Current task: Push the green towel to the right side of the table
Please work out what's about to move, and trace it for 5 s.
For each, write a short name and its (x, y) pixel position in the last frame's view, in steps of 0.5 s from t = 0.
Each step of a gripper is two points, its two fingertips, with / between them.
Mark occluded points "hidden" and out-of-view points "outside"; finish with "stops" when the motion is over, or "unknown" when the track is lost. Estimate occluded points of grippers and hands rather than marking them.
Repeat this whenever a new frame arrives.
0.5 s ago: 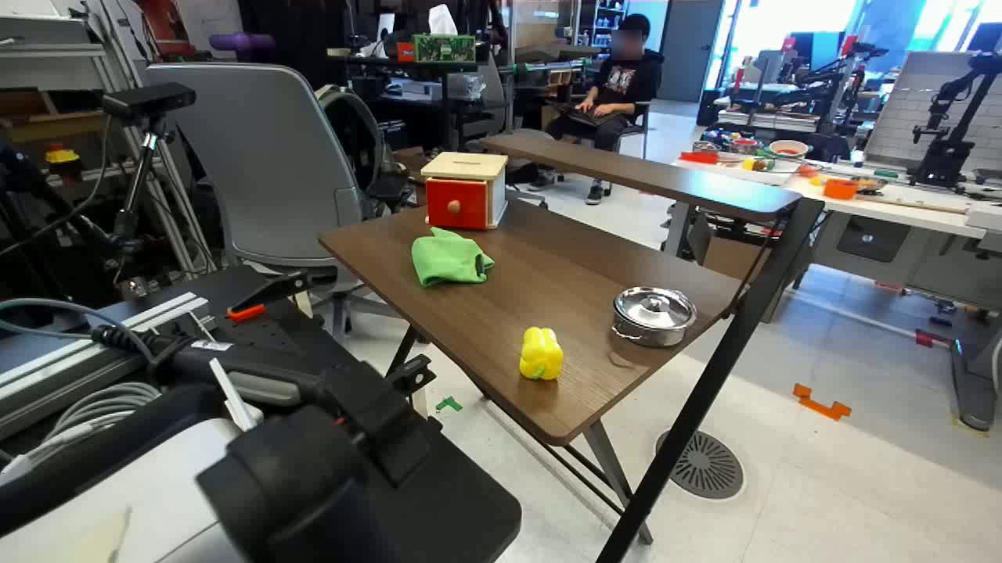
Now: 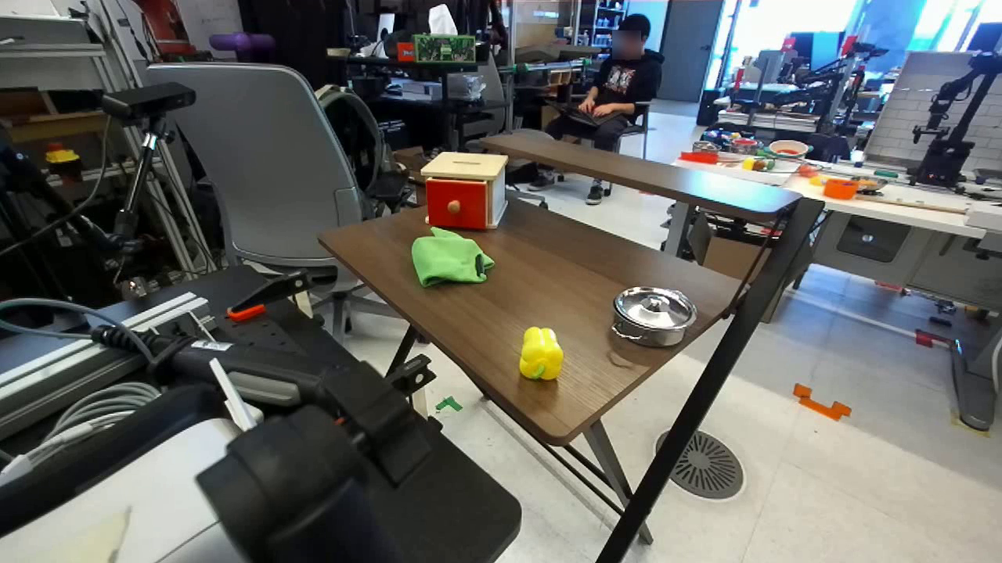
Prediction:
green towel: (449, 258) (449, 258) (449, 258) (449, 258) (449, 258) (449, 258) (450, 260) (461, 265) (498, 277) (535, 289) (557, 296)
robot gripper: outside outside outside (436, 145)/(406, 130) (434, 206)/(408, 185) (437, 248)/(410, 223) (444, 266)/(422, 243) (458, 278)/(446, 262) (494, 289)/(485, 276) (530, 301)/(523, 290) (551, 308)/(546, 299)

